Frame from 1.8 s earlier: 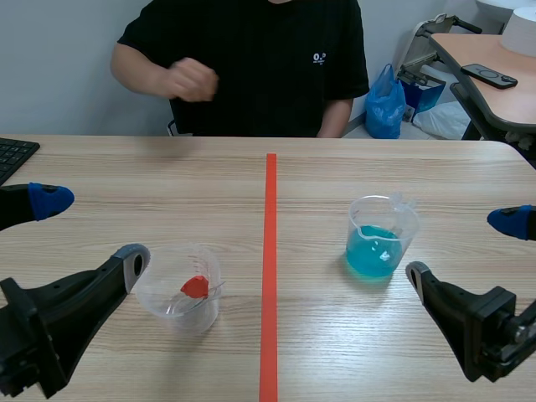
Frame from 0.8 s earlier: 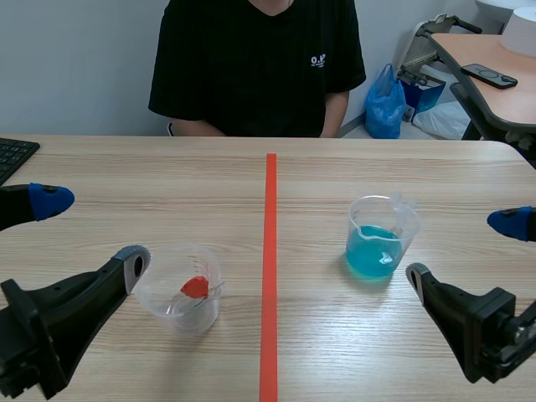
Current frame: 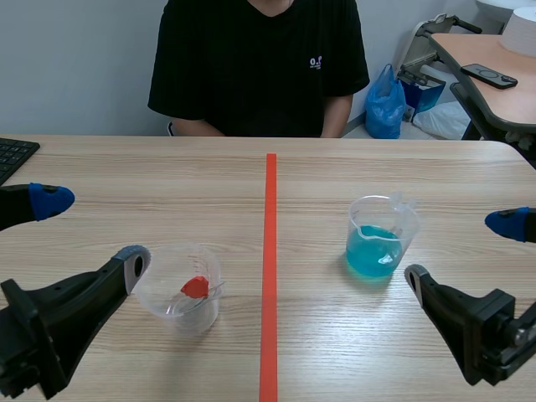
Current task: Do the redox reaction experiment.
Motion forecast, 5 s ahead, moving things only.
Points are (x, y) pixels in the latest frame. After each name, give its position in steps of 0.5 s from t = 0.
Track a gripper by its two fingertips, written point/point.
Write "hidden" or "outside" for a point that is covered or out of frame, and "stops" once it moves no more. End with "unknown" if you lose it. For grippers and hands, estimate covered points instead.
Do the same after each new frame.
metal strip with red hanger: (194, 296) (194, 296) (194, 296) (194, 296) (194, 296) (194, 296) (194, 296) (194, 296) (194, 293) (192, 277) (191, 262)
robot's left gripper: (64, 199)/(132, 245) (58, 198)/(129, 247) (1, 235)/(79, 300) outside/(36, 370) outside outside outside stops
robot's right gripper: (415, 274)/(487, 226) (413, 275)/(485, 226) (401, 269)/(467, 208) (403, 273)/(462, 202) (394, 288)/(447, 210) (354, 304)/(395, 204) (284, 327)/(317, 209) (216, 339)/(244, 214) (190, 318)/(205, 250) (192, 284)/(193, 279) (193, 261)/(194, 258)

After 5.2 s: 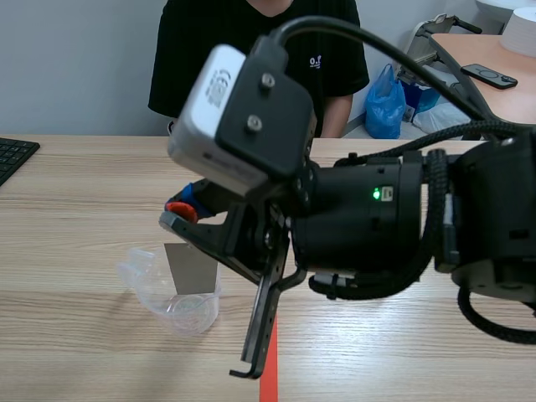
metal strip with red hanger: (190, 255) (259, 200) (329, 145) (381, 114) (409, 121) (425, 128) (423, 134) (421, 140) stops
robot's left gripper: outside outside outside outside outside outside outside outside outside (54, 185)/(54, 185) (179, 174)/(179, 174)
robot's right gripper: (174, 223)/(175, 219) (177, 99)/(179, 96) (320, 1)/outside outside (490, 26)/(491, 25) (453, 40)/(455, 39) (453, 40)/(455, 39) (453, 44)/(455, 44) stops

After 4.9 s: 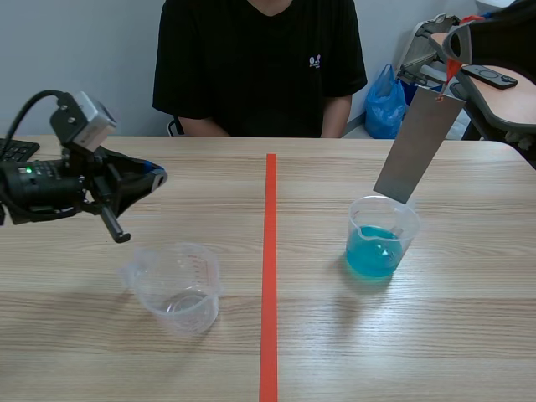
metal strip with red hanger: (421, 139) (421, 140) (421, 140) (421, 141) (421, 141) (421, 141) (421, 141) (422, 142) (422, 145) (422, 149) (422, 152)
robot's left gripper: (161, 172)/(161, 172) (241, 153)/(241, 153) (310, 163)/(310, 163) (345, 164)/(345, 164) (345, 164)/(345, 164) (345, 164)/(345, 164) (318, 159)/(318, 159) (193, 148)/(193, 148) (31, 210)/(31, 210) outside outside
robot's right gripper: (453, 44)/(455, 43) (453, 45)/(455, 44) (453, 45)/(455, 44) (453, 46)/(455, 45) (453, 46)/(455, 45) (453, 46)/(455, 45) (453, 46)/(455, 45) (453, 47)/(455, 46) (454, 56)/(455, 55) stops

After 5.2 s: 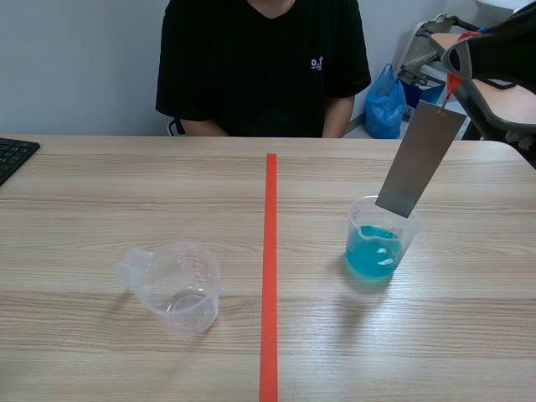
metal strip with red hanger: (422, 153) (414, 160) (406, 179) (402, 197) (391, 206) (391, 208) (391, 208) (398, 203) (409, 182) (412, 153) (412, 139)
robot's right gripper: (452, 60)/(453, 59) (450, 63)/(451, 62) (424, 92)/(425, 91) (419, 121)/(420, 121) (403, 145)/(404, 144) (402, 145)/(403, 144) (402, 145)/(403, 144) (406, 145)/(407, 144) (424, 104)/(425, 103) (437, 60)/(438, 59) (441, 38)/(442, 37)

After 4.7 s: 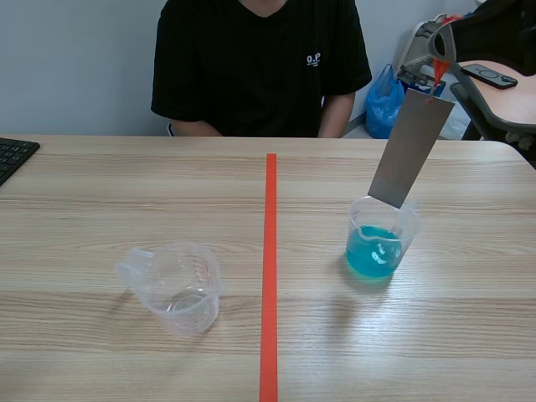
metal strip with red hanger: (412, 142) (411, 137) (411, 132) (411, 128) stops
robot's left gripper: outside outside outside outside (77, 184)/(77, 184) (211, 160)/(211, 160) (297, 168)/(297, 168) (344, 177)/(344, 177) (342, 173)/(342, 173) (342, 173)/(342, 173) (343, 168)/(343, 168)
robot's right gripper: (438, 45)/(439, 45) (448, 23)/(449, 22) (451, 13)/(452, 13) (441, 22)/(442, 22) stops

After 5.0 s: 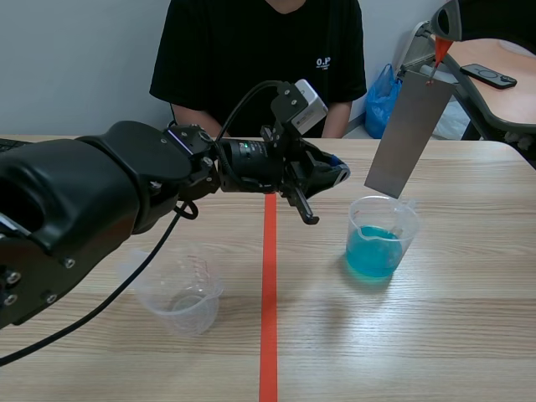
metal strip with red hanger: (411, 127) (411, 127) (411, 127) (411, 127) (411, 132) (412, 158) (411, 188) (400, 206) (393, 216) stops
robot's left gripper: (343, 168)/(343, 168) (244, 115)/(244, 115) (83, 158)/(83, 158) outside outside outside outside stops
robot's right gripper: (441, 22)/(442, 21) (441, 22)/(442, 21) (441, 22)/(442, 21) (441, 22)/(442, 22) (440, 30)/(441, 29) (442, 64)/(443, 63) (435, 105)/(436, 104) (406, 155)/(407, 155) stops

